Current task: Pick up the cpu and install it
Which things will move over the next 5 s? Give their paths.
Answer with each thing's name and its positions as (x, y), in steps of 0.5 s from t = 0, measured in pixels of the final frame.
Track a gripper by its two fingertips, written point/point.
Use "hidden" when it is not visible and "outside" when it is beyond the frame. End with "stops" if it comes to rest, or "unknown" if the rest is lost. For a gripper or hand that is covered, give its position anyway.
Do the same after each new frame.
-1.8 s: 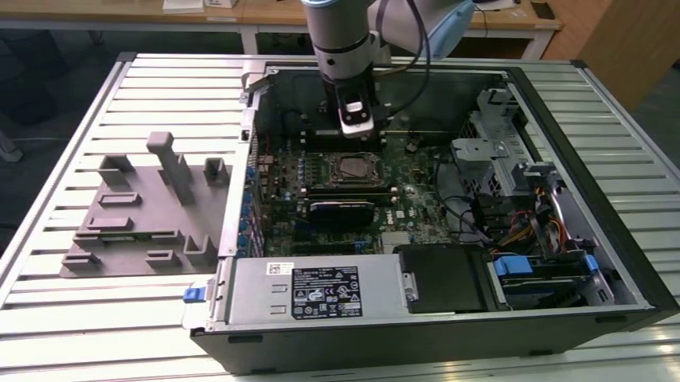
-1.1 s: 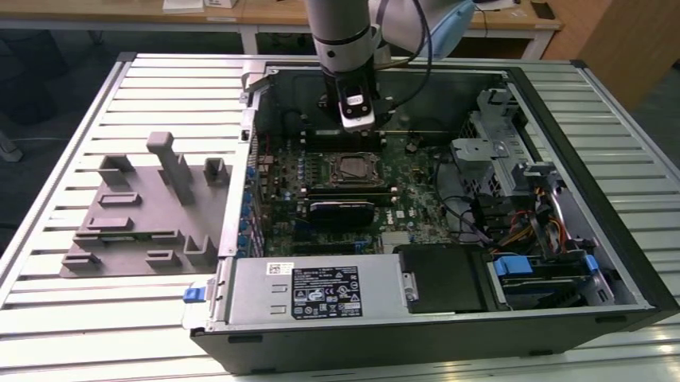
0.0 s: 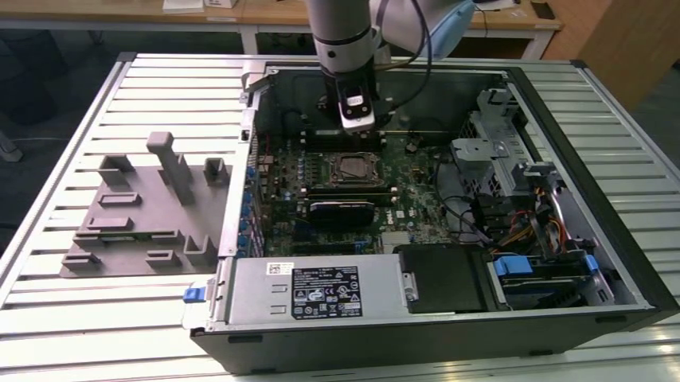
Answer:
gripper: (361, 143)/(361, 143) (359, 147)/(359, 147) (359, 152)/(358, 152) (358, 157)/(358, 157) (356, 163)/(355, 163) stops

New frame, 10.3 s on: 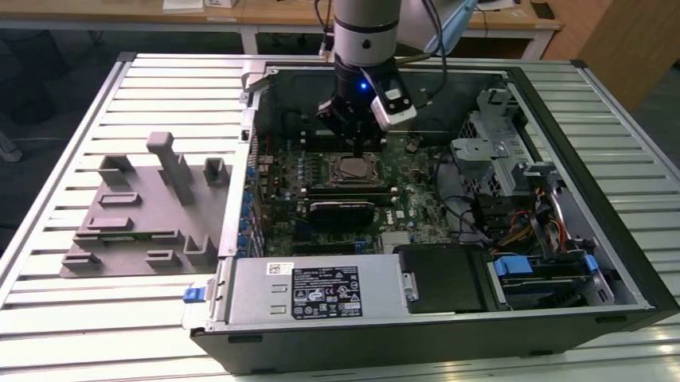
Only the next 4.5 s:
gripper: (358, 153)/(358, 153) (359, 155)/(358, 155) (359, 156)/(358, 156) (359, 158)/(359, 158) (359, 160)/(359, 160) (359, 162)/(359, 162) (359, 164)/(359, 164) (359, 167)/(358, 167) (356, 170)/(356, 170) (354, 171)/(354, 171)

